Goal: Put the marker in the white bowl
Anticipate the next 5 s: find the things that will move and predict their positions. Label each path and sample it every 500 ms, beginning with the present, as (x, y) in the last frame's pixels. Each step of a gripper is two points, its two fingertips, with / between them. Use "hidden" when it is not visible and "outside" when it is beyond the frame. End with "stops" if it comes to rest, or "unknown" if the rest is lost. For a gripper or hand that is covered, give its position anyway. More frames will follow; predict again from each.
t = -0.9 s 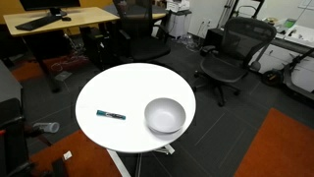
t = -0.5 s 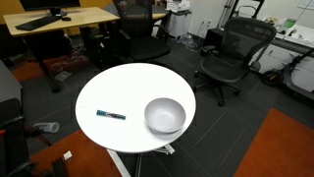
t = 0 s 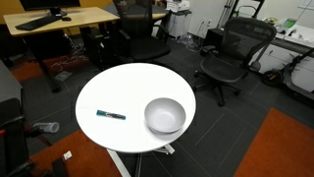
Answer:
gripper: outside (66, 8)/outside (86, 33)/(89, 21) (98, 61)/(106, 46) (108, 81)/(119, 66) (113, 100)/(125, 85) (115, 108)/(127, 94) (112, 114)/(125, 100) (110, 118)/(122, 104) (109, 122)/(120, 107) (110, 124)/(119, 111)

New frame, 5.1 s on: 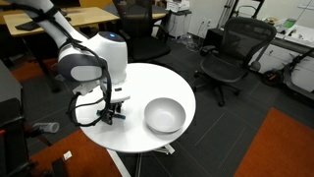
teal and black marker: (111, 115) (116, 110) (121, 104) (126, 99) (142, 99) (158, 99) (169, 101) (166, 110) (164, 119) stops
gripper: (110, 124)/(118, 112) (115, 118)/(117, 115) (118, 115)/(120, 112) (130, 102)/(132, 99) (149, 92)/(151, 89) (168, 93)/(170, 89) (174, 105)/(176, 101) (173, 111)/(179, 100) (168, 109)/(178, 92) (150, 112)/(161, 92) (133, 114)/(143, 91)

